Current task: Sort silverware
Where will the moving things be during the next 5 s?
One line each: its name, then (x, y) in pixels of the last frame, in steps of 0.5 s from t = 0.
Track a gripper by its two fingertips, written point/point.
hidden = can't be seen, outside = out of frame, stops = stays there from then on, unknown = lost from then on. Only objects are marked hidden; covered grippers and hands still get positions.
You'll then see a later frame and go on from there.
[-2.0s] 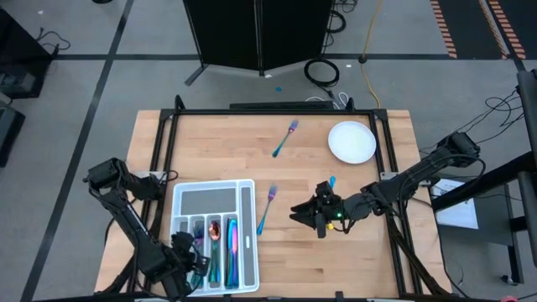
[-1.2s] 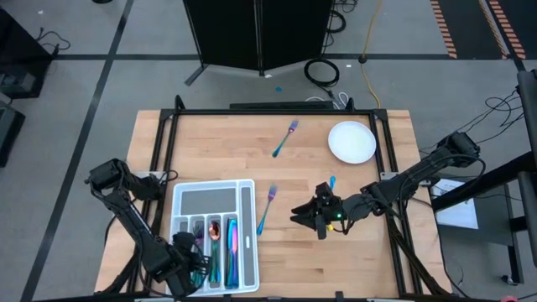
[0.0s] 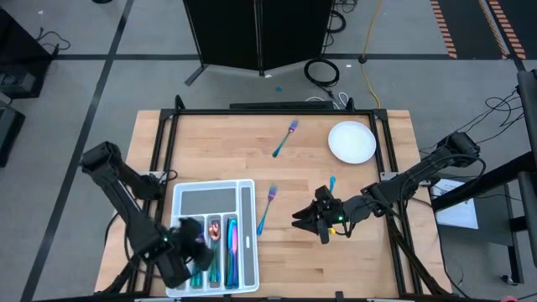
robot's left gripper: (204, 246)/(211, 251) (258, 194)/(264, 199) (282, 158)/(288, 161) (284, 131)/(290, 135) (279, 128)/(285, 132) (282, 132)/(287, 137) (289, 111)/(294, 117) (277, 99)/(282, 105) (278, 106)/(282, 112) (277, 107)/(282, 113) (281, 120)/(284, 124)
robot's right gripper: (292, 223)/(292, 217) (303, 213)/(305, 207) (326, 200)/(330, 194) (327, 192)/(334, 189) (327, 191)/(334, 189) (325, 185)/(332, 184) (325, 189)/(333, 189) (325, 201)/(333, 200) (323, 202)/(329, 202) (323, 206)/(326, 206) (321, 208)/(321, 208)

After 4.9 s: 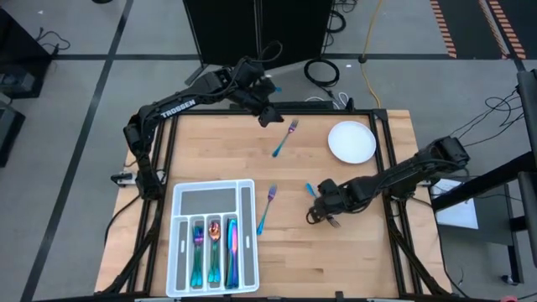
iridescent fork: (323, 206) (311, 206) (309, 200) (305, 201) (302, 203) (302, 202) (302, 200) (290, 197) (261, 189) (232, 182) (211, 203)
robot's left gripper: (280, 115)/(283, 120) (281, 151)/(284, 153) (289, 201)/(296, 202) (292, 206)/(299, 207) (293, 208)/(300, 210) (294, 210)/(299, 211) (297, 209)/(297, 209) (293, 195)/(293, 195) (257, 174)/(258, 174) (234, 191)/(234, 191) (208, 213)/(208, 213)
robot's right gripper: (323, 208)/(323, 208) (313, 207)/(313, 207) (311, 199)/(311, 199) (307, 204)/(307, 204) (305, 202)/(305, 202) (304, 202)/(304, 202) (303, 203)/(303, 203) (311, 203)/(310, 195) (336, 206)/(335, 198) (336, 222)/(333, 215) (317, 238)/(314, 230)

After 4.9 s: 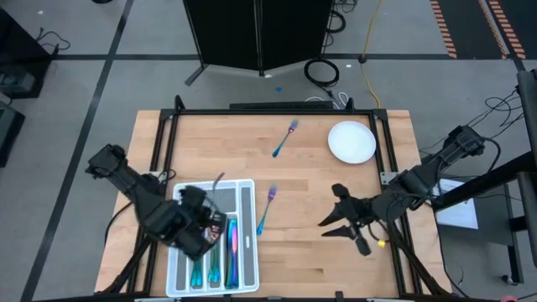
iridescent fork: (211, 198) (211, 222) (207, 229) (203, 232) (198, 236) (192, 240) (188, 240) (193, 247) (197, 253) stops
robot's left gripper: (212, 210)/(212, 210) (210, 233)/(210, 233) (210, 238)/(210, 238) (201, 246)/(201, 247) (198, 247)/(198, 247) (185, 245)/(185, 245) (184, 250)/(184, 251) (193, 260)/(194, 260) (191, 260)/(198, 262) (200, 236)/(206, 242) (237, 197)/(242, 205)
robot's right gripper: (323, 235)/(321, 227) (294, 245)/(293, 238) (285, 256)/(284, 250) (285, 258)/(284, 252) (285, 257)/(283, 251) (281, 250)/(280, 244) (281, 252)/(280, 246) (282, 255)/(281, 249) (282, 256)/(281, 250) (282, 255)/(281, 249) (286, 251)/(287, 245)

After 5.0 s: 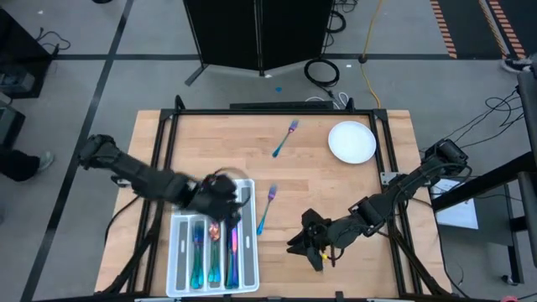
iridescent fork: (267, 209) (267, 209) (267, 209) (267, 209) (267, 209) (267, 209) (267, 209) (266, 209) (266, 209) (284, 199) (288, 177)
robot's left gripper: (237, 197)/(242, 205) (273, 153)/(278, 159) (284, 135)/(290, 140) (287, 135)/(292, 140) (286, 138)/(291, 142) (247, 103)/(253, 109) (187, 100)/(194, 105) (182, 116)/(188, 121) (185, 122)/(190, 129) (185, 125)/(190, 131) (204, 145)/(209, 149)
robot's right gripper: (286, 251)/(287, 245) (292, 247)/(293, 243) (296, 255)/(298, 250) (298, 257)/(299, 253) (297, 252)/(299, 248) (282, 203)/(286, 201) (265, 200)/(270, 199) (263, 202)/(268, 201) (268, 204)/(271, 203) (281, 194)/(281, 194) (283, 169)/(283, 169)

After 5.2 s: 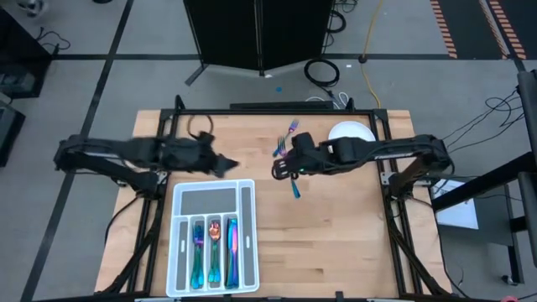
iridescent fork: (289, 168) (286, 172) (285, 174) (286, 179) (286, 181) (268, 191) (226, 213) (210, 232) (200, 250) (198, 254) (198, 255)
robot's left gripper: (233, 160)/(238, 161) (274, 169)/(279, 169) (275, 162)/(279, 162) (275, 162)/(279, 163) (276, 164)/(277, 164) (270, 162)/(270, 162) (231, 194)/(231, 195) (204, 230)/(204, 230) (197, 235)/(197, 235) (197, 236)/(199, 237) (194, 241)/(196, 242)
robot's right gripper: (286, 162)/(286, 162) (282, 165)/(282, 165) (281, 169)/(281, 169) (281, 174)/(281, 174) (281, 177)/(281, 177) (284, 176)/(287, 172) (308, 176)/(312, 169) (301, 196)/(306, 189) (295, 202)/(300, 195) stops

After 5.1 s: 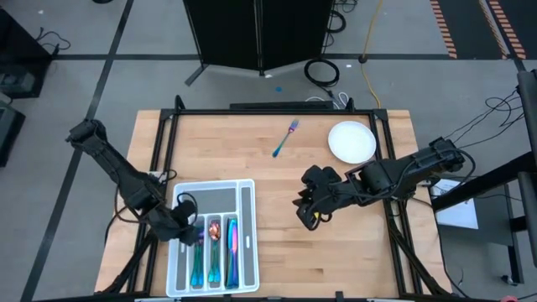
robot's left gripper: (197, 241)/(198, 242) (220, 214)/(222, 215) (272, 159)/(274, 160) (289, 138)/(291, 139) (289, 137)/(291, 139) (279, 132)/(284, 137) (275, 136)/(280, 142) (238, 103)/(244, 110) (208, 83)/(215, 88) (215, 88)/(221, 94) (215, 89)/(222, 95)
robot's right gripper: (294, 202)/(298, 195) (298, 174)/(305, 171) (310, 155)/(316, 151) (326, 126)/(331, 121) (327, 122)/(332, 118) (324, 123)/(330, 120) (320, 123)/(326, 120) (300, 122)/(306, 121) (287, 128)/(294, 129) (282, 142)/(289, 141) (286, 146)/(292, 145)

